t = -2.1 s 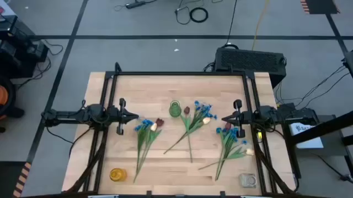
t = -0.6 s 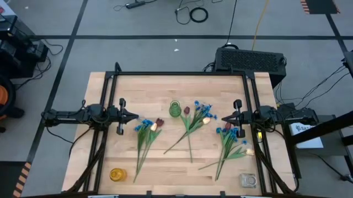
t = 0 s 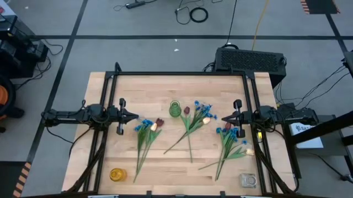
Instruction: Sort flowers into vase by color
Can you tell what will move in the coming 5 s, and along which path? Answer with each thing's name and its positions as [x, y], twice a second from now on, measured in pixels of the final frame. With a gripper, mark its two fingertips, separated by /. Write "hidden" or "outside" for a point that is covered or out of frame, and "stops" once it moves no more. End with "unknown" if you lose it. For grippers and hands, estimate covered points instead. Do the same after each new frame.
robot's left gripper: [139, 116]/[138, 117] [139, 116]/[138, 117] [139, 116]/[138, 117] [139, 116]/[138, 117] [139, 116]/[138, 117] [139, 116]/[138, 117] [139, 116]/[138, 117] [132, 109]/[132, 109] [116, 92]/[116, 92] [134, 99]/[134, 99] [146, 112]/[146, 113]

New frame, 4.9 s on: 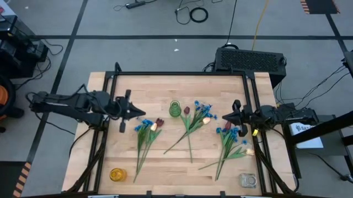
robot's left gripper: [146, 113]/[146, 113] [146, 107]/[146, 107] [148, 109]/[148, 109] [151, 113]/[151, 113] [160, 125]/[160, 126] [162, 131]/[162, 131] [170, 139]/[170, 139] [165, 138]/[165, 138] [155, 146]/[155, 147] [145, 145]/[148, 149] [146, 146]/[150, 150]
robot's right gripper: [223, 116]/[223, 116] [230, 100]/[230, 100] [205, 114]/[205, 114] [201, 120]/[201, 120] [199, 123]/[199, 123] [198, 125]/[198, 125] [194, 118]/[194, 118] [194, 118]/[194, 118] [195, 118]/[195, 118] [196, 123]/[196, 123] [196, 125]/[196, 125]

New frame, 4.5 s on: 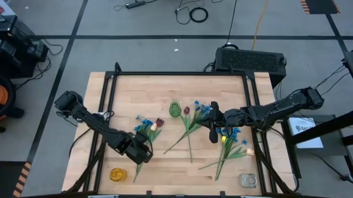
cream tulip: [147, 145] [147, 146] [146, 146] [146, 146] [146, 146] [152, 144] [162, 140] [173, 148] [184, 149] [189, 147] [188, 148]
robot's left gripper: [145, 145]/[148, 149] [146, 146]/[150, 150] [144, 146]/[148, 150] [142, 144]/[146, 147] [146, 142]/[147, 144] [148, 141]/[148, 142] [164, 139]/[164, 139] [179, 148]/[179, 149] [188, 150]/[188, 151] [191, 147]/[191, 148] [191, 147]/[191, 148]
robot's right gripper: [196, 123]/[196, 123] [196, 125]/[196, 125] [196, 125]/[196, 125] [196, 125]/[196, 125] [196, 125]/[196, 125] [196, 126]/[196, 125] [196, 130]/[196, 130] [194, 145]/[193, 140] [192, 155]/[189, 143] [188, 158]/[185, 146] [187, 154]/[186, 150]

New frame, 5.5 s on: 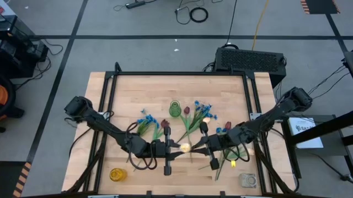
cream tulip: [185, 149] [226, 141] [256, 150] [256, 162] [253, 164] [253, 164] [252, 166] [250, 170] [247, 174] [247, 176] [249, 173]
robot's left gripper: [189, 149]/[190, 152] [178, 149]/[178, 162] [177, 150]/[177, 163] [177, 151]/[177, 164] [179, 157]/[179, 170] [181, 160]/[181, 173] stops
robot's right gripper: [189, 151]/[189, 151] [224, 146]/[224, 146] [258, 161]/[258, 161] [254, 165]/[254, 165] [253, 167]/[253, 167] [254, 173]/[254, 173] [252, 173]/[252, 173] [250, 175]/[250, 175] [248, 177]/[247, 174] [254, 182]/[249, 172] [264, 176]/[258, 165]

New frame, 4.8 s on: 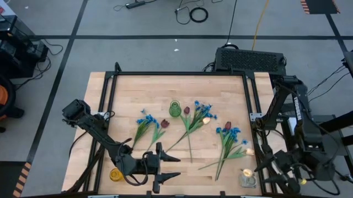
cream tulip: [233, 157] [233, 157] [233, 157] [233, 157] [233, 157] [233, 157] [233, 157] [234, 150] [232, 127] [236, 112] [258, 138]
robot's left gripper: [181, 161]/[181, 174] [188, 153]/[189, 165] [210, 157]/[211, 168] [213, 158]/[214, 168] [211, 157]/[213, 167] [210, 160]/[211, 166] [209, 160]/[209, 160] [209, 155]/[209, 156] [204, 138]/[204, 138] [198, 126]/[199, 127] [221, 153]/[221, 154]
robot's right gripper: [262, 182]/[256, 172] [264, 154]/[261, 142] [257, 153]/[256, 141] [255, 155]/[254, 143] [252, 152]/[252, 141] [252, 152]/[252, 141] [251, 153]/[251, 141] [251, 157]/[251, 145] [252, 152]/[252, 140] [254, 151]/[254, 139] [251, 157]/[250, 144]

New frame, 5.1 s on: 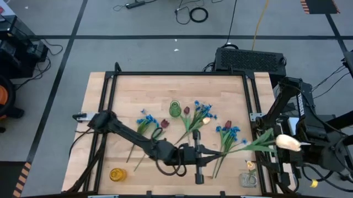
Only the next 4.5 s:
cream tulip: [263, 145] [264, 149] [265, 151] [268, 148] [261, 148] [242, 152] [227, 155] [222, 155] stops
robot's left gripper: [223, 154]/[224, 155] [228, 157]/[228, 157] [229, 158]/[229, 159] [228, 155]/[229, 161] [211, 156]/[214, 171] [217, 146]/[220, 161] [220, 147]/[221, 160] [219, 148]/[220, 160] [220, 154]/[220, 158] [220, 156]/[220, 157]
robot's right gripper: [252, 161]/[250, 148] [246, 161]/[243, 147] [237, 154]/[236, 148] [238, 151]/[238, 151] [236, 149]/[236, 149] [221, 157]/[221, 157] [211, 158]/[211, 158] stops

